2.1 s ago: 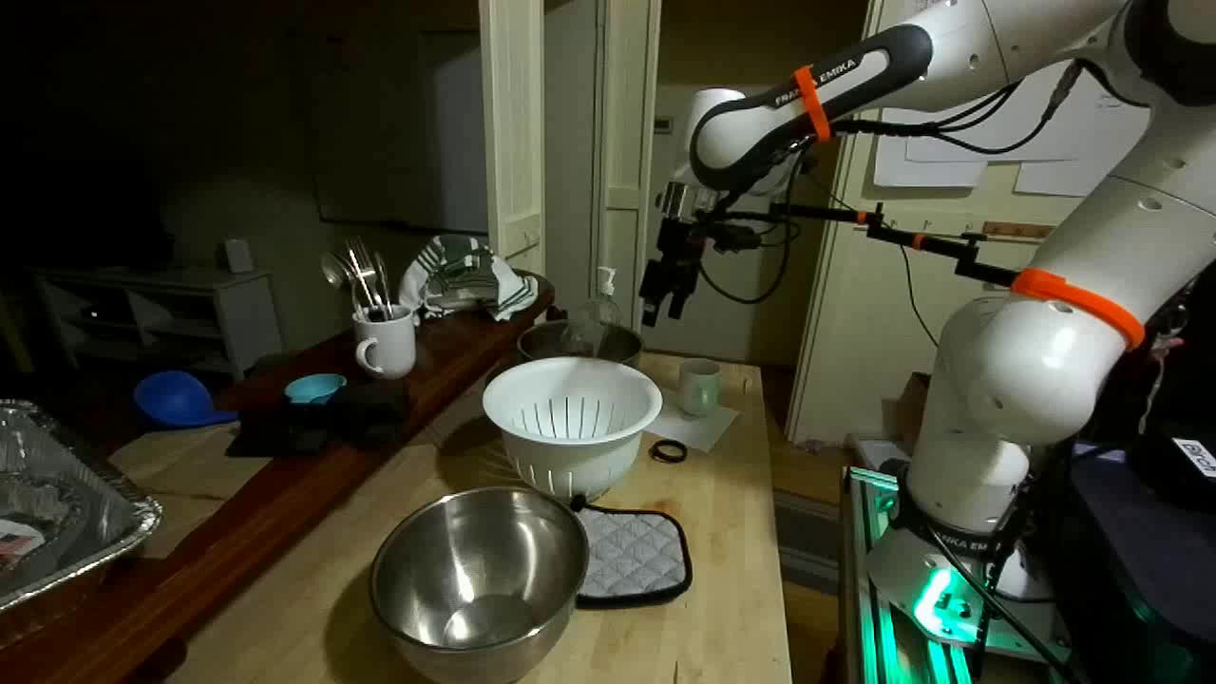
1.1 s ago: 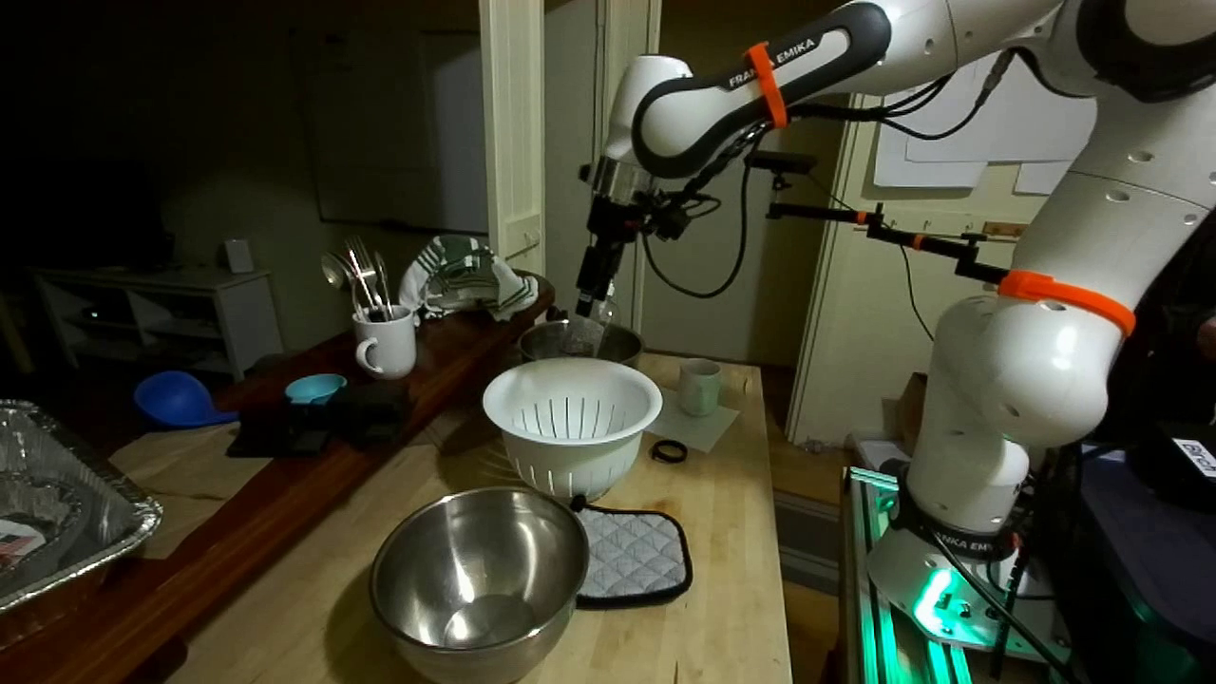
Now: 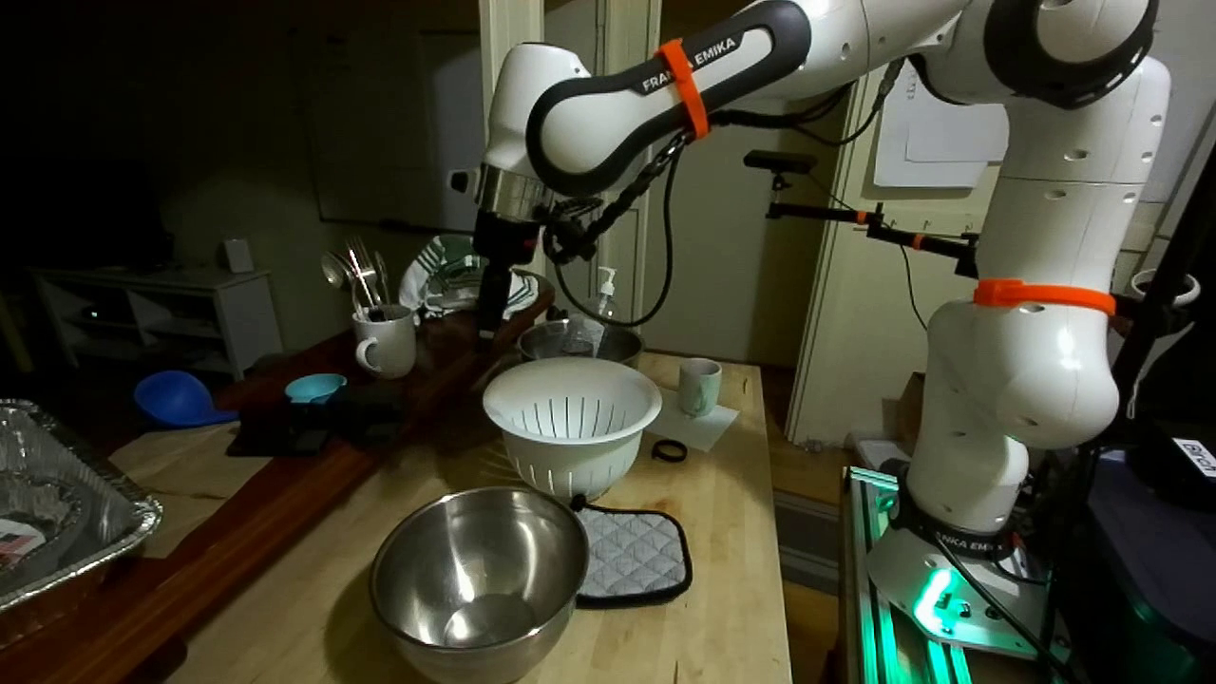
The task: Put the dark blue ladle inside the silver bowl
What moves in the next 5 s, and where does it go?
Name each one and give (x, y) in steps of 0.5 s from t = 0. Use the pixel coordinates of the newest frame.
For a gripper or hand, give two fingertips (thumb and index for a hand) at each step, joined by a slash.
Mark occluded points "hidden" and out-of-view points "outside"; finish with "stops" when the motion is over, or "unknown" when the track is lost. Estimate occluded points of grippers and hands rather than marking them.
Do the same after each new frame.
dark blue ladle: (266, 407) (266, 407) (266, 407) (266, 407) (266, 407) (265, 405) (264, 405) (267, 395) (272, 374) (266, 357) (244, 346)
teal measuring scoop: (293, 416) (293, 416) (293, 416) (293, 416) (293, 416) (291, 415) (291, 414) (300, 403) (312, 379) (304, 363) (282, 351)
brown paper napkin: (198, 481) (198, 481) (198, 481) (198, 481) (198, 481) (198, 481) (198, 481) (200, 479) (215, 473) (236, 461) (245, 452)
operator's hand: (1165, 291)/(1146, 304) (1152, 291)/(1133, 308) (1152, 285)/(1134, 300) (1142, 257)/(1128, 274) (1136, 266)/(1123, 283) (1131, 276)/(1118, 291) (1133, 256)/(1119, 273) (1141, 222)/(1123, 240) (1145, 231)/(1125, 246) (1151, 244)/(1137, 258) (1163, 238)/(1152, 253)
gripper: (487, 326)/(484, 353) (435, 367)/(439, 404) (391, 362)/(392, 401) (380, 361)/(374, 400) (385, 367)/(367, 403) (392, 379)/(371, 413) (389, 393)/(373, 415) (399, 390)/(386, 414) (409, 345)/(400, 374) (403, 334)/(398, 365) (372, 306)/(370, 340)

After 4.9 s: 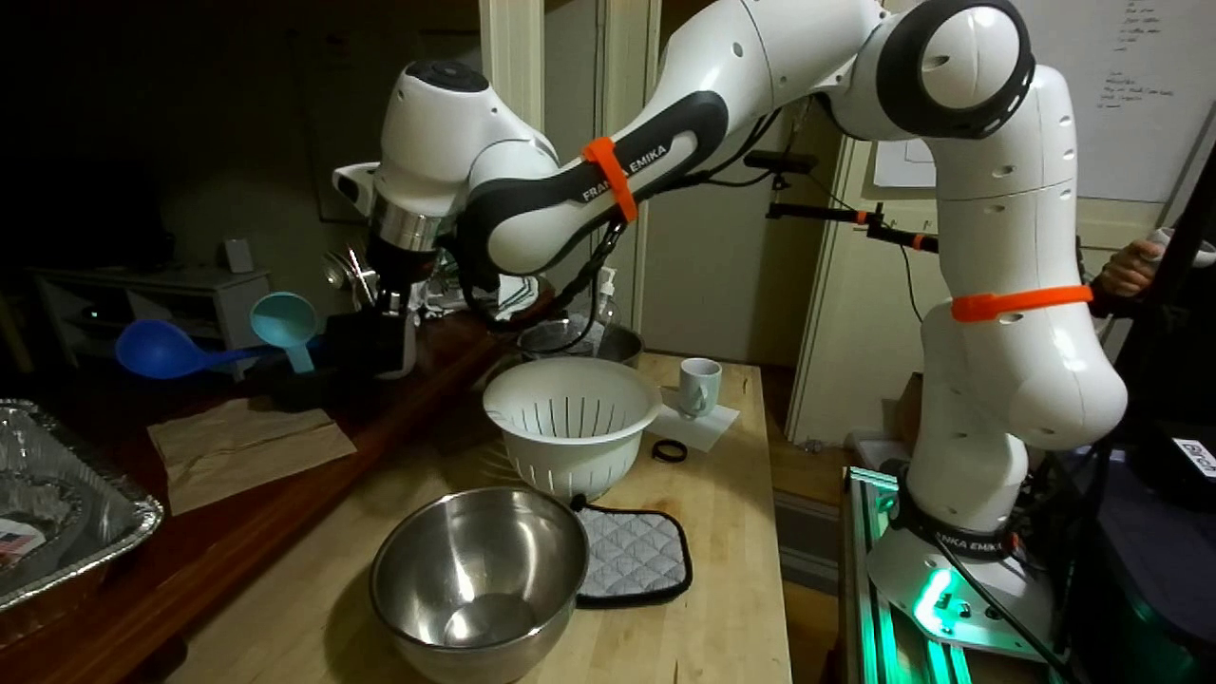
dark blue ladle: (255, 348) (218, 341) (205, 348) (256, 332) (306, 316) (353, 325) (386, 347) (387, 361) (388, 384) (335, 432) (308, 474)
teal measuring scoop: (293, 353) (254, 348) (245, 386) (250, 383) stops
operator's hand: (1159, 245)/(1149, 260) (1173, 216)/(1157, 232) (1153, 156)/(1131, 173) outside outside outside outside outside outside outside outside
gripper: (382, 313)/(380, 346) (348, 302)/(346, 337) (350, 298)/(348, 333) (395, 226)/(387, 258) (435, 241)/(432, 276) (517, 296)/(512, 343) (518, 333)/(508, 379) (518, 340)/(508, 387) (542, 393)/(525, 445) (496, 436)/(486, 489) (464, 501)/(453, 557)

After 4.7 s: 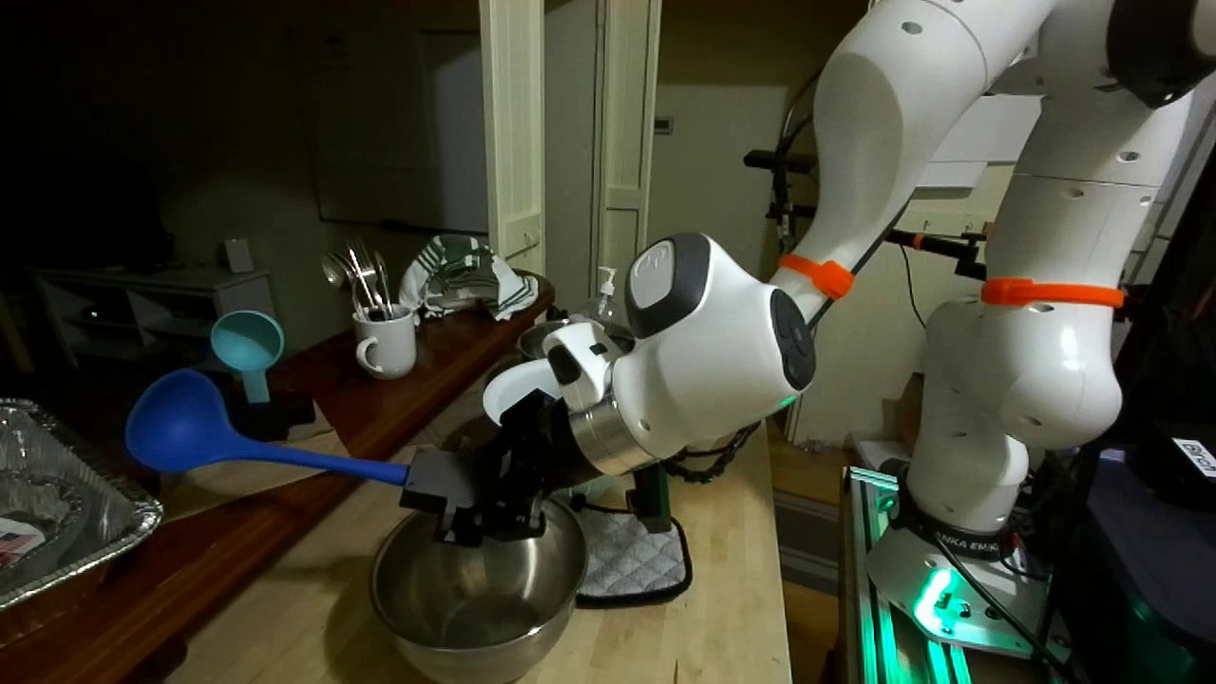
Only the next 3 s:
dark blue ladle: (310, 454) (307, 492) (305, 530) (350, 541) (375, 562) (375, 586) (393, 585)
silver bowl: (479, 583) (476, 586) (474, 588) (492, 598) (512, 607) stops
aluminium foil tray: (57, 517) (54, 498) (51, 479) stops
operator's hand: outside outside (1112, 249)/(1098, 266) (1111, 221)/(1099, 242) outside outside outside
gripper: (475, 461)/(465, 516) (454, 530)/(444, 588) (452, 549)/(442, 629) (492, 574)/(505, 658) (514, 511)/(534, 599) (501, 415)/(511, 500) (516, 343)/(505, 417)

